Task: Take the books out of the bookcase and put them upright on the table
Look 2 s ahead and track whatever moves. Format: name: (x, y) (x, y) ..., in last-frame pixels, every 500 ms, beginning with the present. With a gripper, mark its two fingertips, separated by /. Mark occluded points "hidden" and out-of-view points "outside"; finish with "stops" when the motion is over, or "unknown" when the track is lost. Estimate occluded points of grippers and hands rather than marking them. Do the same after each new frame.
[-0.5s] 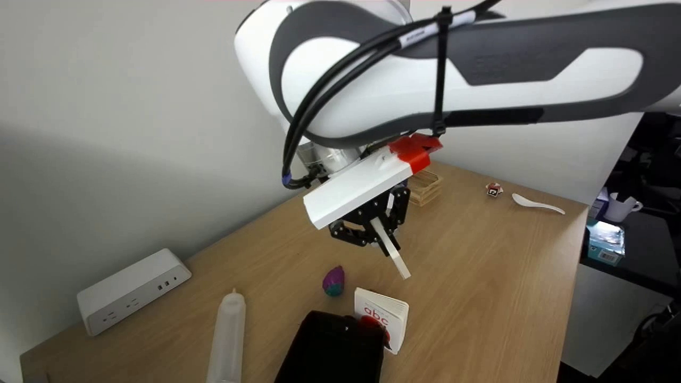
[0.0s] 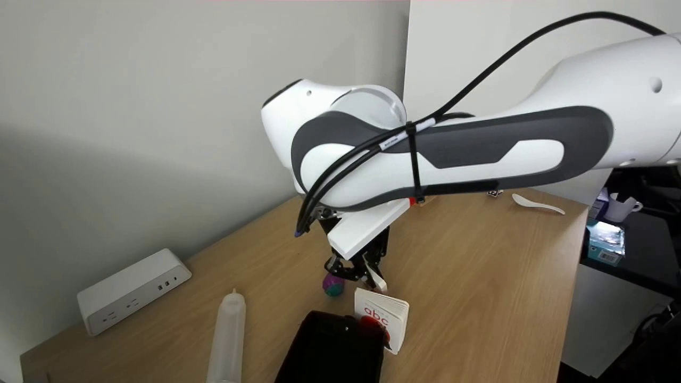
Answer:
gripper: (377, 279)/(372, 284) (377, 289)/(374, 295) (378, 288)/(374, 296) (383, 281)/(369, 310) (372, 279)/(350, 324)

